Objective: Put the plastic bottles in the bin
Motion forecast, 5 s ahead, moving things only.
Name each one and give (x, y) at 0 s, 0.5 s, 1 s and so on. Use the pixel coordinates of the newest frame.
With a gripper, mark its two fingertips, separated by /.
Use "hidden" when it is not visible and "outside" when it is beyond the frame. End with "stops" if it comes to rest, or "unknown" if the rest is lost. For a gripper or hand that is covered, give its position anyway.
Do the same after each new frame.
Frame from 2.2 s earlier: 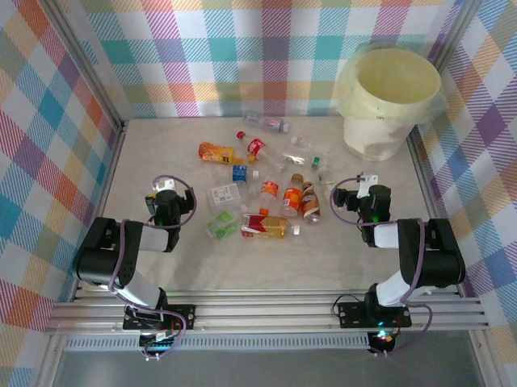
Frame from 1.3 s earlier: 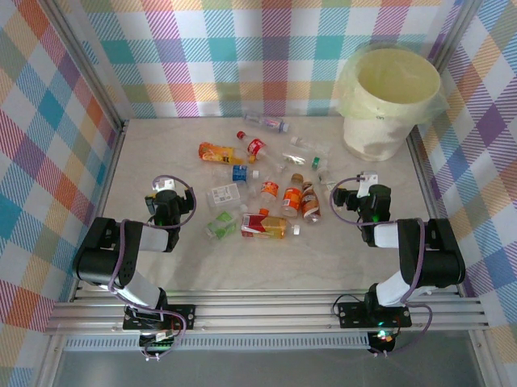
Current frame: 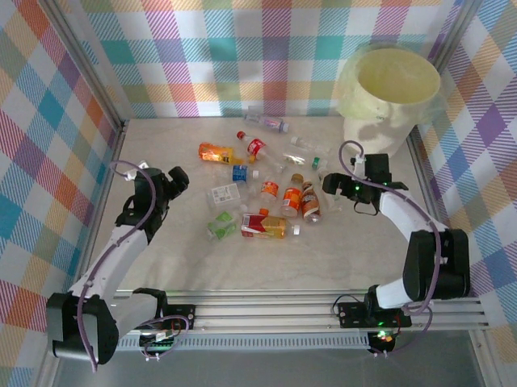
clear bottle with pale label: (330, 189) (331, 189) (332, 187) (333, 158) (357, 110) (381, 63) hidden hidden hidden hidden hidden
white bin with yellow liner: (388, 101) (388, 101) (388, 101) (388, 101) (388, 101) (388, 101) (385, 104) (381, 107) (377, 111) stops
robot's left gripper: (149, 186)/(174, 170) (154, 187)/(178, 171) (160, 189)/(183, 173) (178, 185)/(199, 166) (186, 176)/(208, 157) (184, 180)/(207, 164) (185, 181)/(209, 165) (199, 181)/(223, 170) (204, 179)/(228, 168) (201, 181)/(225, 170) (188, 197)/(212, 181)
robot's right gripper: (326, 180)/(346, 191) (321, 191)/(342, 199) (327, 190)/(341, 195) (324, 164)/(337, 169) (326, 96)/(337, 101) (367, 54)/(377, 64) (372, 69)/(381, 79) (365, 84)/(374, 94) (356, 86)/(367, 100) (354, 83)/(367, 99) (365, 70)/(384, 84)

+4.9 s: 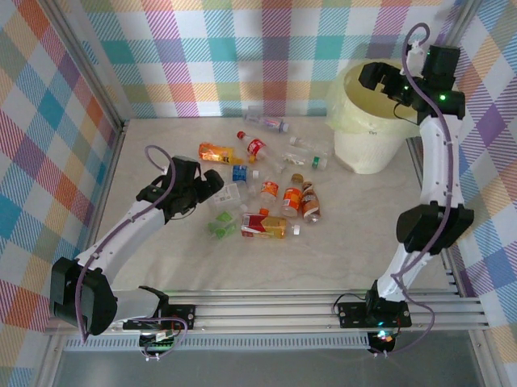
clear bottle with green label: (224, 223) (224, 223) (224, 223) (224, 223) (224, 223) (224, 223) (223, 221) (244, 189) (262, 164) (270, 164) (279, 164)
robot's left gripper: (191, 193)/(215, 178) (179, 211)/(201, 189) (193, 234)/(211, 210) (201, 218)/(227, 203) (198, 209)/(226, 218) (203, 215)/(226, 231) (208, 222)/(220, 231) (213, 196)/(227, 203) (259, 175)/(269, 182) (277, 174)/(283, 181) (282, 178)/(287, 184)
robot's right gripper: (363, 68)/(382, 83) (358, 112)/(374, 125) (345, 154)/(356, 160) (343, 154)/(353, 160) (343, 152)/(353, 160) (343, 152)/(354, 160) (342, 153)/(354, 162) (325, 159)/(336, 166) (291, 165)/(298, 172) (278, 161)/(281, 161) (275, 155)/(277, 153)

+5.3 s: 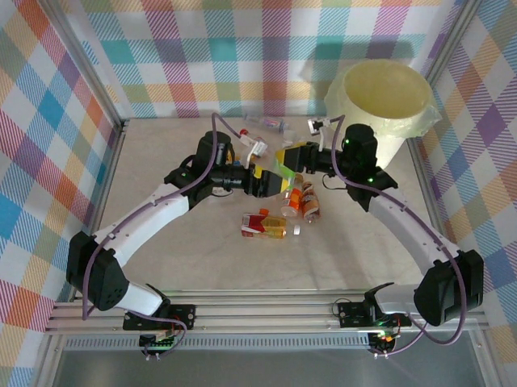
clear bottle with green label: (284, 164) (319, 127) (354, 89) hidden hidden hidden hidden hidden hidden hidden hidden
robot's left gripper: (275, 172)/(288, 181) (233, 164)/(260, 168) (179, 182)/(210, 173) (173, 196)/(203, 184) (190, 198)/(219, 189) (205, 202)/(232, 192) (218, 215)/(239, 197) (237, 233)/(253, 210) (245, 235)/(257, 209) (246, 237)/(256, 216) (246, 236)/(255, 217)
robot's right gripper: (278, 152)/(283, 152) (307, 119)/(318, 123) (351, 59)/(364, 66) (386, 50)/(399, 61) (384, 57)/(397, 75) (381, 62)/(401, 84) (353, 105)/(375, 115) (317, 162)/(333, 165) (318, 170)/(334, 171) (318, 178)/(333, 181) (317, 178)/(332, 181)

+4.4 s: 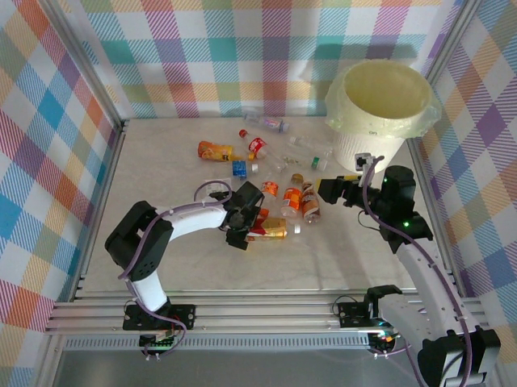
red and gold bottle: (269, 228) (267, 227) (263, 220) (264, 206) (276, 197) (284, 190) (286, 188) (293, 183) (318, 158) (350, 111) (376, 82)
robot's left gripper: (246, 237)/(256, 214) (246, 236)/(255, 217) (239, 215)/(251, 198) (229, 192)/(247, 182) (256, 169)/(274, 168) (266, 159)/(282, 160) (269, 157)/(285, 159) (258, 154)/(284, 156) (227, 152)/(256, 148) (205, 165)/(235, 158) (193, 177)/(223, 170)
robot's right gripper: (318, 178)/(333, 180) (317, 178)/(332, 181) (315, 180)/(330, 183) (301, 187)/(313, 189) (282, 191)/(293, 191) (278, 197)/(284, 196) (278, 196)/(282, 195) (282, 189)/(290, 189) (305, 166)/(319, 167) (337, 112)/(354, 116) (363, 88)/(381, 93)

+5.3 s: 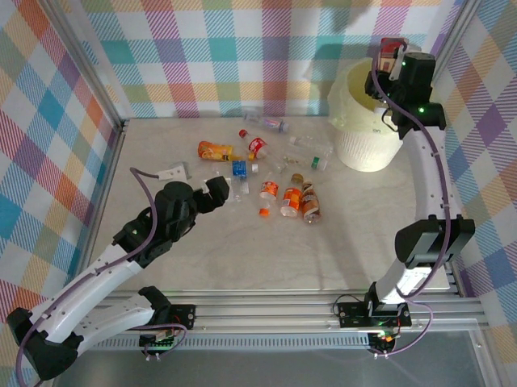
red and gold bottle: (389, 69) (393, 91) (396, 108) hidden hidden hidden hidden hidden hidden hidden hidden
brown coffee bottle: (310, 202) (310, 202) (310, 202) (310, 202) (310, 202) (310, 202) (310, 202) (312, 201) (315, 199) (332, 156) (351, 103)
robot's left gripper: (188, 184)/(217, 175) (187, 191)/(215, 182) (186, 193)/(214, 182) (182, 198)/(208, 183) (187, 198)/(209, 180) (199, 198)/(221, 180) (199, 198)/(221, 180) (198, 200)/(220, 183) (202, 199)/(224, 183) (214, 192)/(237, 178) (218, 193)/(241, 179)
robot's right gripper: (373, 73)/(390, 80) (407, 77)/(425, 86) (408, 76)/(436, 90) (401, 81)/(432, 96) (375, 133)/(402, 143) (332, 183)/(348, 199) (311, 204)/(329, 215) (302, 204)/(318, 210) (306, 205)/(320, 210) (313, 176)/(326, 181) (336, 113)/(347, 119)

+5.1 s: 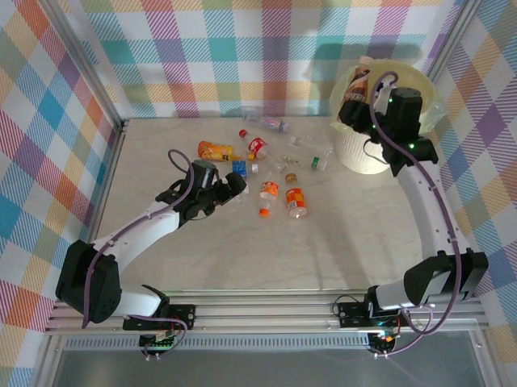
brown coffee bottle: (355, 93) (364, 96) (372, 98) (376, 100) hidden hidden hidden hidden hidden hidden hidden
orange-label bottle with gold cap: (295, 198) (295, 198) (295, 198) (295, 198) (295, 198) (295, 198) (295, 198) (295, 198) (298, 190) (307, 173) (315, 155)
robot's left gripper: (218, 194)/(241, 180) (217, 194)/(240, 182) (216, 195)/(239, 183) (215, 194)/(238, 182) (218, 197)/(241, 185) (231, 196)/(256, 188) (221, 199)/(247, 190) (219, 201)/(246, 191) (219, 201)/(246, 191) (220, 201)/(247, 191) (229, 195)/(254, 185)
robot's right gripper: (342, 104)/(352, 111) (374, 76)/(382, 86) (383, 74)/(390, 90) (383, 66)/(391, 89) (383, 72)/(394, 98) (332, 119)/(352, 129) (290, 170)/(314, 173) (285, 199)/(307, 201) (287, 202)/(304, 204) (294, 201)/(309, 202) (298, 171)/(313, 173)

